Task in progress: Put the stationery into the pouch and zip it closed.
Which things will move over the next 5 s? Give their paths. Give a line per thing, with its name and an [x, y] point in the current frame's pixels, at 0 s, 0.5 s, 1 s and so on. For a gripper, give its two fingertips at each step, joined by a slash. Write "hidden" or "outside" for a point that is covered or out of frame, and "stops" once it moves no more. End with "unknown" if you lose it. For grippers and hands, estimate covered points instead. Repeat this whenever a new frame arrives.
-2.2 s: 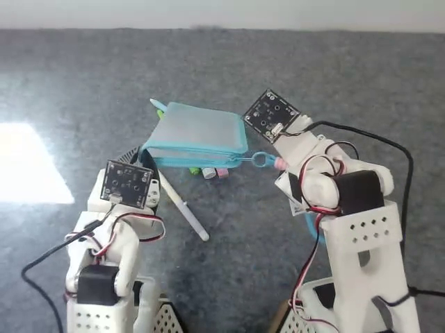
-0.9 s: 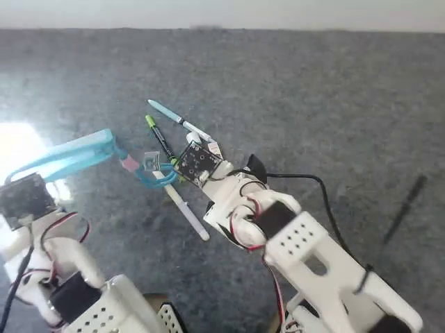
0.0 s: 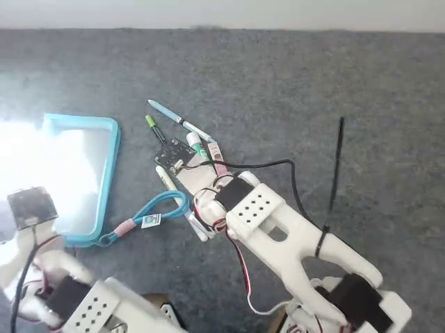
translucent blue zipper pouch: [70, 180] [70, 180] [70, 180] [70, 180] [70, 180] [70, 180] [70, 180] [70, 180] [79, 176] [94, 158] [102, 143]
pastel white pen: [181, 203] [181, 203] [181, 203] [181, 203] [181, 203] [181, 203] [181, 203] [181, 203] [181, 203] hidden [194, 196]
left gripper: [24, 239]/[56, 236] [11, 252]/[38, 249] [3, 260]/[28, 257] outside outside outside outside outside outside outside [24, 171]/[63, 176]
right gripper: [193, 205]/[226, 177] [193, 205]/[225, 179] [183, 209]/[214, 184] [173, 214]/[203, 185] [160, 217]/[189, 182] [128, 227]/[150, 191] [119, 231]/[133, 206] [117, 231]/[125, 218] [136, 208]/[141, 202] [159, 162]/[164, 158] [149, 134]/[154, 129]

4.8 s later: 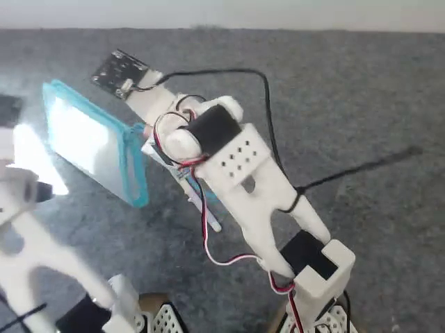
translucent blue zipper pouch: [95, 142] [111, 144] [132, 140] [156, 133] [166, 123] [175, 113] [190, 119] [212, 153] [218, 142] [235, 133] [243, 128]
left gripper: [14, 177]/[53, 187] [38, 161]/[78, 158] [10, 147]/[49, 144] [45, 140]/[90, 139] [66, 126]/[113, 122] [86, 111]/[136, 105] [103, 96]/[154, 89] [97, 90]/[152, 86] [119, 101]/[178, 101] [185, 112]/[240, 117] [232, 117]/[282, 126]
right gripper: [152, 137]/[156, 133] [146, 128]/[151, 123] [179, 111]/[184, 106] [178, 92]/[183, 88] [189, 89]/[194, 85] [201, 86]/[206, 82] [209, 85]/[214, 80] [210, 87]/[215, 82] [227, 80]/[232, 75] [251, 71]/[256, 67] [265, 67]/[270, 62]

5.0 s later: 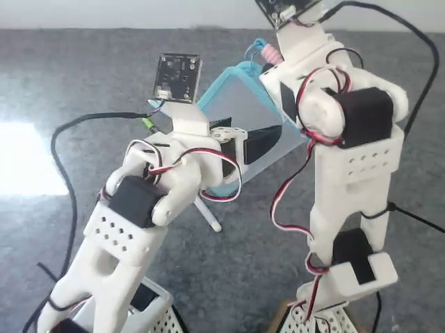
translucent blue zipper pouch: [243, 128] [229, 139] [226, 118] [223, 116] [242, 126] [254, 141] [232, 139] [241, 147] [252, 158] [242, 153] [240, 147]
left gripper: [232, 117]/[282, 126] [237, 118]/[282, 133] [217, 128]/[268, 134] [211, 126]/[259, 129] [193, 113]/[239, 110] [163, 102]/[209, 94] [140, 109]/[188, 100] [107, 102]/[159, 91] [84, 89]/[140, 80] [149, 87]/[187, 88] [181, 107]/[213, 111]
right gripper: [265, 67]/[270, 62] [245, 89]/[250, 85] [253, 69]/[258, 65] [255, 78]/[260, 74] [266, 80]/[271, 76] [268, 77]/[273, 73] [253, 93]/[258, 89] [260, 124]/[265, 120] [268, 159]/[274, 155] [271, 183]/[276, 178] [266, 184]/[271, 179]

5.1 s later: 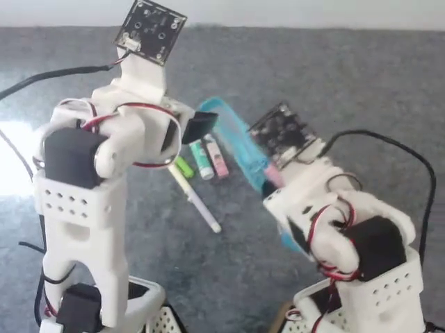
translucent blue zipper pouch: [239, 146] [234, 147] [236, 146] [233, 152] [231, 156] [230, 154] [230, 153] [193, 135] [147, 112] [119, 106] [99, 120]
left gripper: [188, 111]/[218, 115] [198, 119]/[213, 124] [195, 117]/[207, 121] [201, 117]/[213, 121] [204, 119]/[214, 124] [202, 125]/[209, 129] [199, 131]/[203, 134] [158, 119]/[162, 122] [107, 104]/[112, 106] [78, 102]/[83, 103] [57, 122]/[62, 122]
right gripper: [265, 184]/[270, 180] [261, 186]/[266, 182] [263, 189]/[268, 185] [258, 195]/[264, 191] [256, 198]/[261, 194] [257, 197]/[263, 193] [258, 196]/[264, 192] [257, 194]/[263, 189] [255, 190]/[261, 186] [243, 184]/[288, 145] [225, 187]/[286, 132]

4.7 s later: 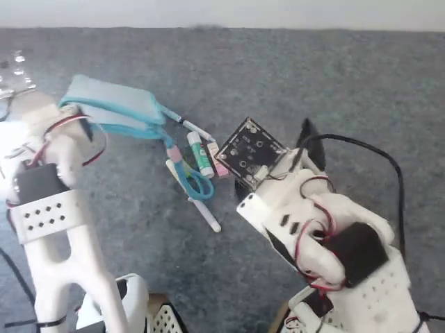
translucent blue zipper pouch: [113, 108] [89, 129] [96, 129] [97, 130] [104, 129] [117, 127] [137, 124] stops
pastel white pen: [194, 196] [194, 196] hidden hidden hidden [236, 175] [233, 175] [192, 178] [170, 151] [160, 136] [154, 126]
green and black marker: [168, 147] [168, 147] [168, 147] [168, 146] [171, 143] [175, 140] [175, 143] [175, 143] hidden hidden [175, 143]
green and white glue stick: [201, 155] [201, 155] [201, 155] [201, 155] [205, 151] [210, 146] [213, 153] hidden hidden hidden [213, 153]
pink eraser: [218, 160] hidden [218, 160] [218, 160] hidden hidden [233, 151] hidden hidden hidden [233, 151]
left gripper: [72, 105]/[77, 106] [47, 133]/[52, 133] [54, 133]/[59, 134] [54, 133]/[59, 134] [63, 134]/[67, 135] [81, 137]/[86, 138] [114, 144]/[119, 145] [119, 145]/[124, 146] stops
right gripper: [235, 180]/[307, 119] [219, 191]/[272, 140] [200, 205]/[232, 177] [196, 209]/[213, 194] [216, 197]/[224, 189] [247, 187]/[253, 180] [253, 196]/[260, 188] [210, 193]/[215, 186] [183, 164]/[188, 157] [170, 146]/[176, 139] [213, 125]/[236, 117]

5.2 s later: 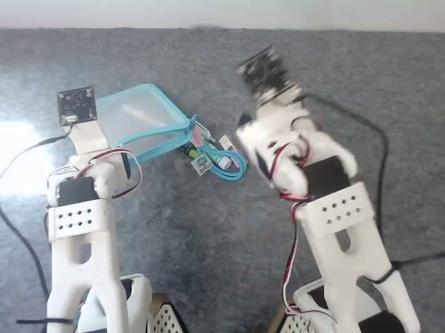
translucent blue zipper pouch: [140, 123] [123, 130] [123, 130] [123, 130] [123, 130] [123, 130] [123, 130] [125, 128] [143, 123] [150, 121] [162, 118]
pastel white pen: [149, 121] [138, 126] [138, 126] [138, 126] [138, 126] [138, 126] [138, 126] [139, 126] [155, 118] [159, 114] hidden
green and white glue stick: [213, 153] [209, 149] [209, 150] [207, 150] [205, 150] [202, 151] [205, 151] hidden hidden hidden hidden
pink eraser: [233, 151] [233, 151] [233, 151] hidden hidden hidden [234, 144] [184, 148] [179, 163] [173, 163] [171, 160]
left gripper: [117, 145]/[122, 146] [90, 147]/[95, 148] [90, 147]/[95, 148] [90, 147]/[95, 148] [90, 147]/[95, 148] [90, 147]/[95, 148] [90, 147]/[95, 148] [94, 146]/[99, 146] [118, 143]/[123, 144] [126, 145]/[131, 146] [138, 147]/[143, 148]
right gripper: [244, 114]/[278, 104] [230, 149]/[267, 122] [230, 148]/[261, 123] [224, 155]/[251, 133] [218, 162]/[242, 142] [222, 160]/[232, 152] [235, 151]/[244, 144] [188, 162]/[197, 153] [182, 174]/[191, 166] [176, 175]/[185, 166] [173, 170]/[181, 162]

